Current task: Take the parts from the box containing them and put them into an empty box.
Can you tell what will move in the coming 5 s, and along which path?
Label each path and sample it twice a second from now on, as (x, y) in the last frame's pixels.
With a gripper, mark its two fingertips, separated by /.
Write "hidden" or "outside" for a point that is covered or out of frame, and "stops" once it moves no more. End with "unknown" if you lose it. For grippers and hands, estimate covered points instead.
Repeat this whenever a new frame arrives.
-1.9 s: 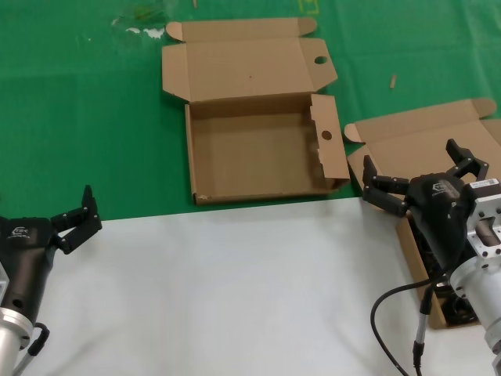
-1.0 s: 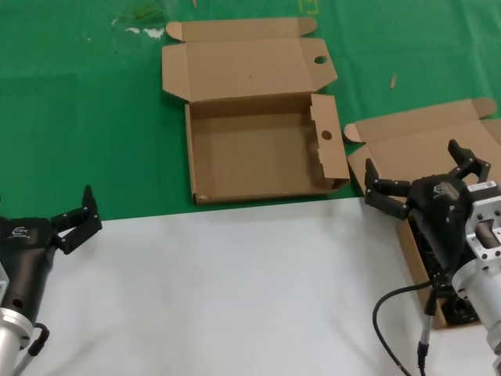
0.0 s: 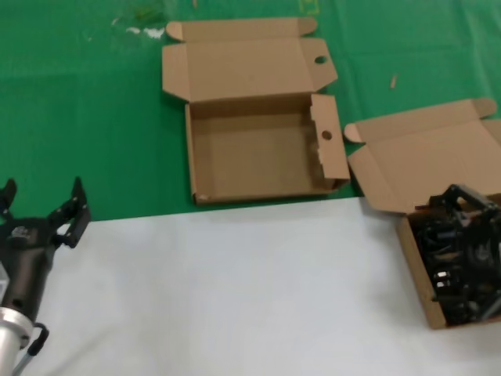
bundled black power cord: (465, 232) (465, 232) (464, 231) (463, 230) (459, 221) (426, 176) (295, 106) (254, 132) (247, 146) (247, 144) (247, 142)
robot's left gripper: (12, 181)/(73, 180) (27, 177)/(61, 176) (40, 175)/(49, 175) stops
robot's right gripper: (433, 300)/(420, 213) (480, 291)/(444, 217) (478, 269)/(449, 211) (467, 248)/(453, 218) (457, 236)/(451, 221) (428, 177)/(424, 163) (297, 114)/(293, 101) (251, 140)/(248, 129) (246, 146)/(242, 129) (246, 143)/(246, 104) (248, 163)/(259, 92)

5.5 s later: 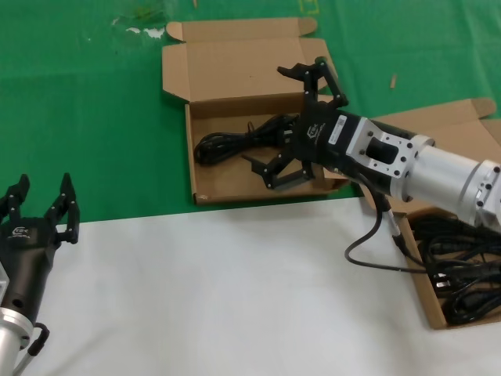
robot's left gripper: (29, 176)/(59, 176) (15, 180)/(71, 179) outside/(82, 185) outside/(85, 186) stops
robot's right gripper: (244, 158)/(279, 76) (258, 146)/(314, 76) (293, 141)/(363, 91) (342, 151)/(419, 124) (370, 163)/(450, 147) stops

